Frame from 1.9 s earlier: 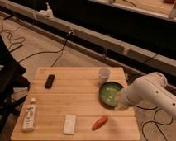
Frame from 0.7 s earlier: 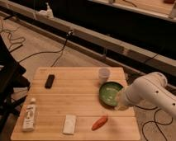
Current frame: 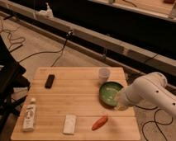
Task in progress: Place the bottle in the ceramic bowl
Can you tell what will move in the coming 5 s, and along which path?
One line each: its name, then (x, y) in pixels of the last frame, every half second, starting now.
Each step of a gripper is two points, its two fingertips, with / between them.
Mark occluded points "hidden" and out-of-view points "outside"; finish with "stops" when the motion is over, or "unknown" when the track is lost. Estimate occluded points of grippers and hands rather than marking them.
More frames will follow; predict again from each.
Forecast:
robot's right gripper: (117, 110)/(116, 97) (117, 109)/(115, 96) (113, 98)/(108, 87) (106, 96)/(100, 85) (105, 95)/(99, 86) (96, 99)/(80, 85) (79, 103)/(62, 92) (75, 105)/(56, 96) (72, 106)/(54, 97) (61, 106)/(42, 100) (47, 106)/(26, 103)

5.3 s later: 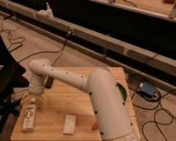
white labeled bottle: (30, 115) (30, 115) (30, 115) (29, 115) (30, 115) (34, 111) (45, 105) (56, 101) (63, 98) (79, 93) (94, 90)
robot's right gripper: (44, 107)/(22, 105) (44, 109)/(23, 107) (38, 113)/(16, 112) (35, 117)/(18, 116) (31, 116)/(27, 115) (34, 110)/(33, 110) (47, 103)/(46, 103) (60, 98)/(59, 98) (61, 98)/(60, 97) (84, 89)/(83, 88) (102, 89)/(101, 88)

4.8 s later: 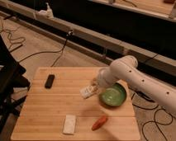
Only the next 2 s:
white labeled bottle: (92, 90) (97, 90) (102, 90) (110, 89) (114, 89)
robot's right gripper: (95, 88)/(95, 87) (102, 89)/(101, 88) (105, 89)/(105, 88) (113, 93)/(112, 83) (118, 98)/(117, 80)

